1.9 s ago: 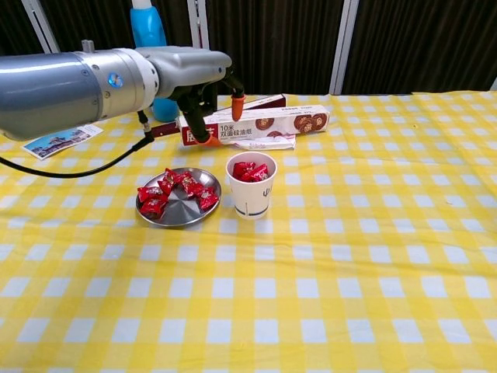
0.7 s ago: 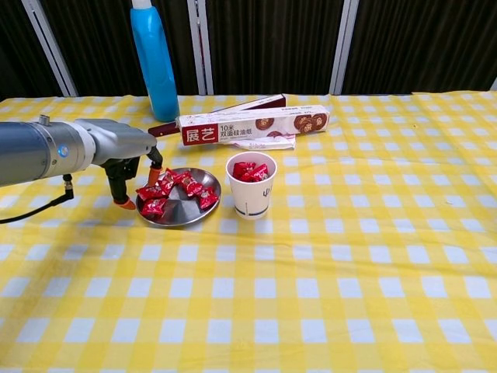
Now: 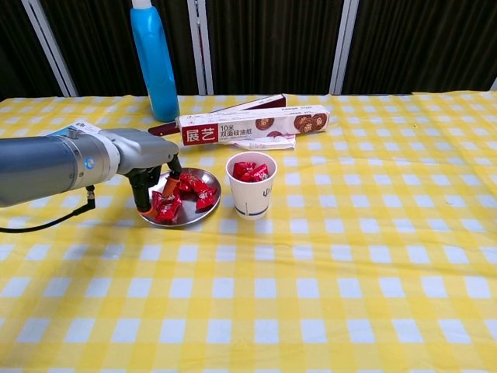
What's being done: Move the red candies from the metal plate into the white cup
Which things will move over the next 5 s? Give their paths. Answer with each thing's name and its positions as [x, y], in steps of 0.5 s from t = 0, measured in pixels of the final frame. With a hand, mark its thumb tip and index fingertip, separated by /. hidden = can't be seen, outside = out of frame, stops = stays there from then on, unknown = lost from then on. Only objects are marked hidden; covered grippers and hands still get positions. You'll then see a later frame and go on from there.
red wrapped candy: [163, 200] [165, 204] [168, 203] [172, 200] [177, 199] [185, 192] [183, 193] [183, 195] [191, 163] [233, 146] [251, 159]
red wrapped candy: [206, 200] [206, 200] [206, 200] [206, 200] [206, 200] [205, 201] [202, 202] [199, 206] stops
five-fingered robot hand: [157, 214]/[166, 195] [157, 214]/[163, 200] [158, 209]/[164, 198] [161, 205]/[167, 194] [165, 204]/[169, 193] [169, 196]/[180, 181] [173, 200]/[183, 187] [176, 198]/[183, 191] [184, 166]/[190, 158] [226, 149]/[232, 141] [242, 163]/[253, 145]

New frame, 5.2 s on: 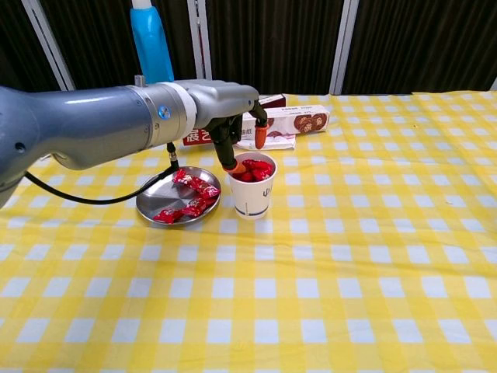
red wrapped candy: [169, 216] [169, 216] [169, 216] [169, 216] [170, 217] [174, 217] [177, 194] [211, 145] [256, 158] [259, 157] [264, 157]
five-fingered robot hand: [245, 169]/[259, 148] [194, 153]/[210, 131] [169, 204]/[191, 183] [155, 211]/[188, 190] [152, 218]/[181, 200] [164, 218]/[183, 208] [169, 196]/[184, 189] [202, 149]/[214, 139] [248, 162]/[259, 151] [244, 176]/[266, 152] [231, 119]/[256, 85]

